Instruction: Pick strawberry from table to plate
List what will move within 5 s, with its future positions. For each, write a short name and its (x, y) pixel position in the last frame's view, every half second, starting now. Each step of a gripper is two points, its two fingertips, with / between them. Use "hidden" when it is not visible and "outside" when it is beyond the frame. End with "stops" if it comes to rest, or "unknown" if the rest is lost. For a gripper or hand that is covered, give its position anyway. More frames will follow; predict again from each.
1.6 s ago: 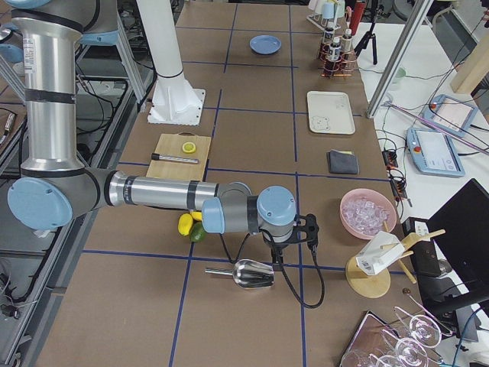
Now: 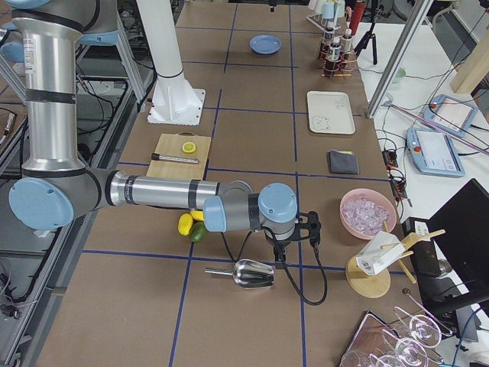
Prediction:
blue plate: (265, 44) (265, 44) (265, 44) (265, 44) (265, 44) (265, 44) (267, 44) (274, 42) (281, 40) (286, 43) (284, 62)
robot's left gripper: (274, 7)/(272, 12) (273, 11)/(270, 16) (272, 18)/(268, 22) (272, 25)/(268, 30) (270, 30)/(267, 36) (269, 34)/(267, 38) (268, 37)/(267, 40) (266, 39)/(266, 39) (274, 31)/(274, 32) (285, 36)/(285, 36) (274, 68)/(274, 69)
robot's right gripper: (280, 233)/(281, 261) (280, 233)/(281, 261) (280, 231)/(281, 259) (279, 231)/(280, 259) (279, 231)/(280, 259) (279, 231)/(280, 259) (279, 231)/(281, 259) (282, 224)/(285, 252) (287, 204)/(292, 230) (288, 187)/(290, 210) (286, 178)/(285, 200)

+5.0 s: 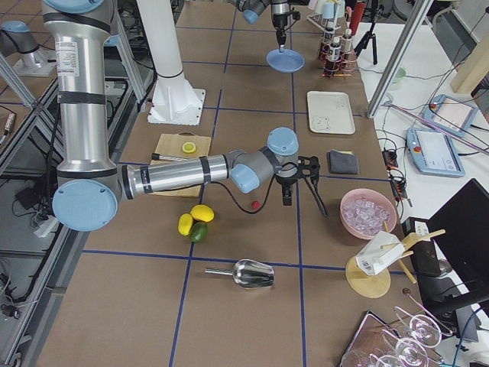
blue plate: (285, 60) (274, 80) (263, 99) (257, 109) stops
robot's left gripper: (275, 66)/(275, 66) (259, 89)/(259, 89) (253, 97)/(253, 98) (254, 92)/(256, 95) (262, 77)/(266, 81) (264, 74)/(269, 77) (264, 74)/(269, 77) (265, 74)/(269, 78) (265, 74)/(269, 78) (265, 74)/(270, 77) (271, 68)/(275, 71)
robot's right gripper: (286, 178)/(286, 200) (279, 177)/(277, 198) (272, 177)/(271, 198) (270, 179)/(269, 199) (258, 187)/(258, 206) (253, 191)/(254, 209) (255, 194)/(255, 210) (256, 197)/(256, 210) (257, 198)/(257, 210) (259, 200)/(259, 206) (273, 172)/(273, 179)

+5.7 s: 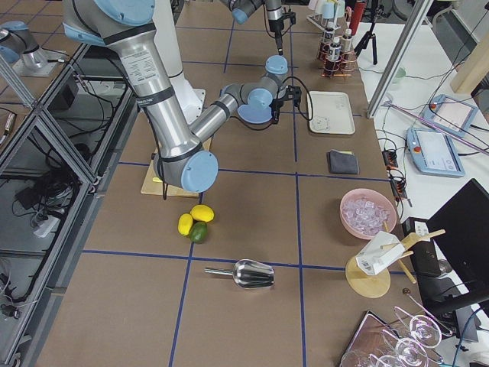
robot's left gripper: (280, 49)/(280, 56) (284, 35)/(283, 43) (286, 30)/(284, 38) (286, 29)/(284, 38) (286, 29)/(284, 37) (288, 25)/(285, 33) (289, 7)/(285, 14) outside/(281, 2) outside/(279, 3) stops
robot's right gripper: (276, 119)/(276, 125) (265, 107)/(265, 112) (263, 106)/(263, 110) (261, 107)/(261, 111) (261, 102)/(261, 111) (271, 97)/(272, 108) (282, 127)/(288, 142) (279, 175)/(287, 195) (265, 222)/(269, 248) (264, 240)/(269, 267) (268, 240)/(273, 267)

